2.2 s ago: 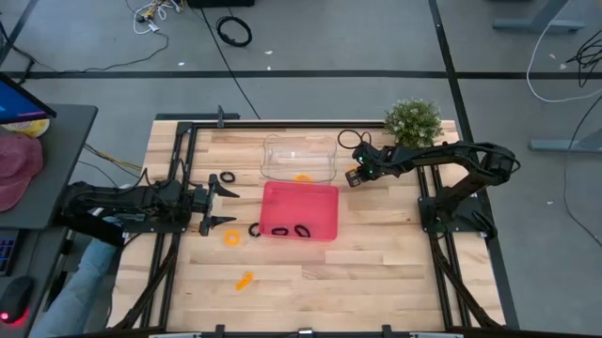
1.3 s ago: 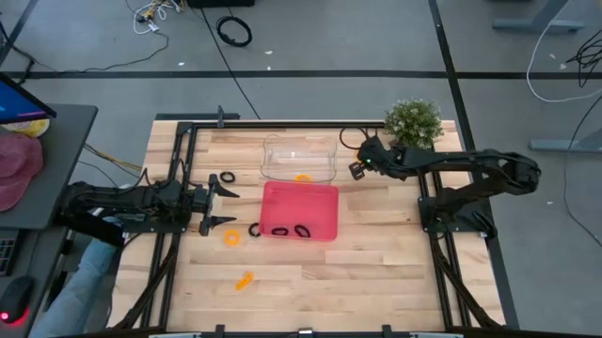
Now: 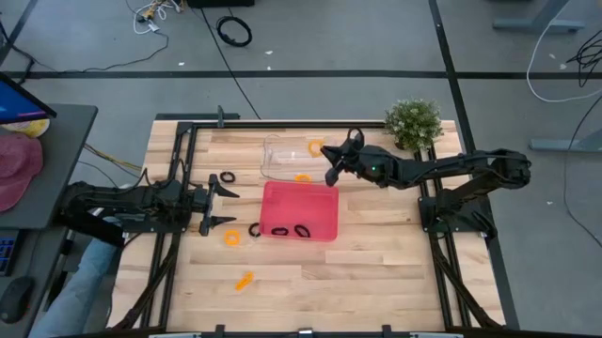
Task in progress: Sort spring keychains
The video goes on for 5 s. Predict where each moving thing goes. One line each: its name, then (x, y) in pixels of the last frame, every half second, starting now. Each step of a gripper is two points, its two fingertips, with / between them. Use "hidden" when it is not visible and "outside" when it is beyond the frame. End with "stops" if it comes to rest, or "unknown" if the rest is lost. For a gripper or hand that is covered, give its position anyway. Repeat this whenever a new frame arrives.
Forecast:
orange spring keychain: (316, 147) (313, 160) (310, 172) (309, 177) stops
robot's right gripper: (321, 149)/(323, 148) (320, 153)/(324, 149) (316, 155)/(322, 147) (314, 160)/(320, 153) (312, 192)/(315, 183) (321, 206)/(321, 196) (363, 196)/(361, 185) (379, 192)/(377, 180) (387, 193)/(384, 181) (382, 203)/(379, 191) (373, 211)/(371, 200)

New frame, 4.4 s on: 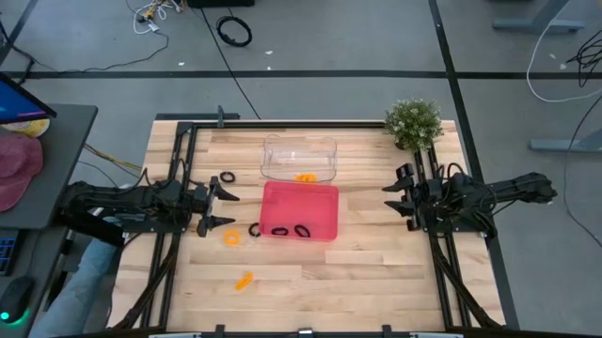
orange spring keychain: (231, 237) (231, 237) (231, 237) (231, 237) (231, 237) hidden hidden hidden hidden hidden (262, 193)
robot's left gripper: (239, 200)/(235, 220) (239, 203)/(234, 223) (238, 212)/(228, 231) (228, 226)/(212, 246) (233, 221)/(225, 242) (236, 222)/(233, 244) (233, 226)/(233, 245) (229, 232)/(230, 246) (222, 246)/(222, 246) (236, 227)/(236, 227) (258, 191)/(259, 191)
robot's right gripper: (384, 202)/(382, 190) (374, 210)/(372, 199) (371, 216)/(369, 205) stops

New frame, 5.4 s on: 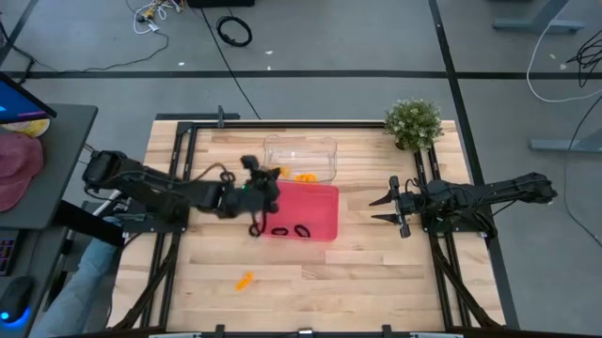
orange spring keychain: (281, 171) (292, 156) (289, 149) (282, 159) (277, 173) stops
robot's left gripper: (280, 169)/(280, 170) (293, 156)/(293, 156) (288, 148)/(289, 152) (283, 145)/(288, 159) (281, 155)/(285, 168) (280, 186)/(281, 199) (275, 222)/(274, 236) (253, 253)/(250, 268) (238, 270)/(236, 286) (242, 267)/(243, 282) (247, 269)/(249, 284)

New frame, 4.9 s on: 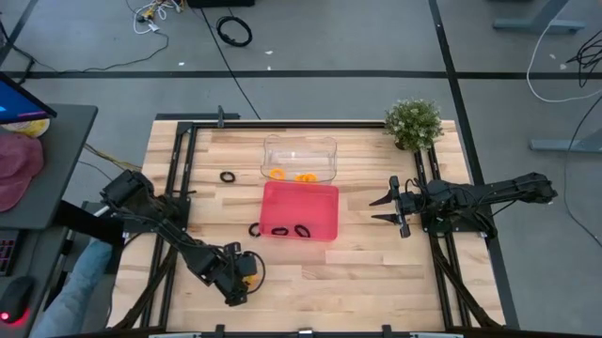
twisted orange spring keychain: (245, 281) (245, 281) hidden hidden hidden hidden hidden hidden hidden (304, 161) (305, 165)
robot's left gripper: (247, 269)/(248, 284) (245, 271)/(246, 286) (245, 277)/(245, 279) (253, 277)/(252, 278) (270, 266)/(270, 267) (294, 203)/(294, 204) (294, 149)/(295, 151) (293, 137)/(294, 138) (295, 142)/(297, 146) (290, 143)/(297, 154) (266, 169)/(272, 180)

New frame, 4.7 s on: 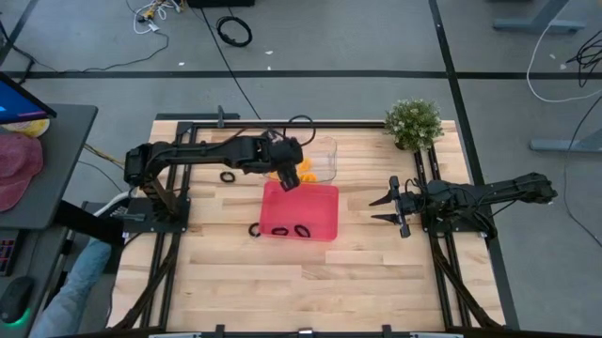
robot's left gripper: (286, 154)/(292, 165) (260, 181)/(265, 192) (251, 213)/(255, 225) (249, 223)/(251, 235) (249, 221)/(253, 232) (254, 222)/(257, 234) (255, 215)/(259, 227) (252, 217)/(256, 228) (252, 225)/(253, 228) (244, 221)/(244, 221) (247, 201)/(247, 201)

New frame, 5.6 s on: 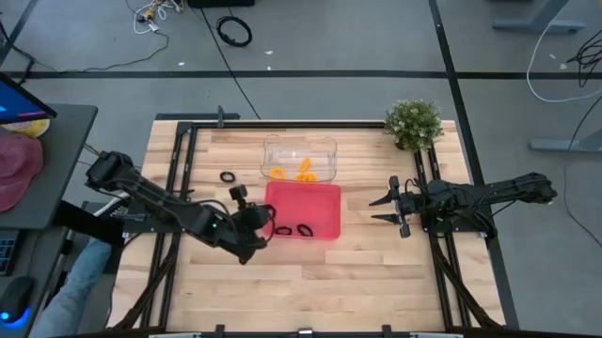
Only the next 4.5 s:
black spring keychain: (269, 212) (282, 215) (287, 214) (287, 212) stops
robot's left gripper: (269, 205)/(269, 206) (281, 205)/(281, 206) (291, 211)/(291, 212) (287, 204)/(288, 206) (286, 202)/(287, 209) (281, 202)/(283, 212) (275, 200)/(277, 210) (266, 204)/(268, 214) (233, 182)/(239, 191) (223, 173)/(228, 180)

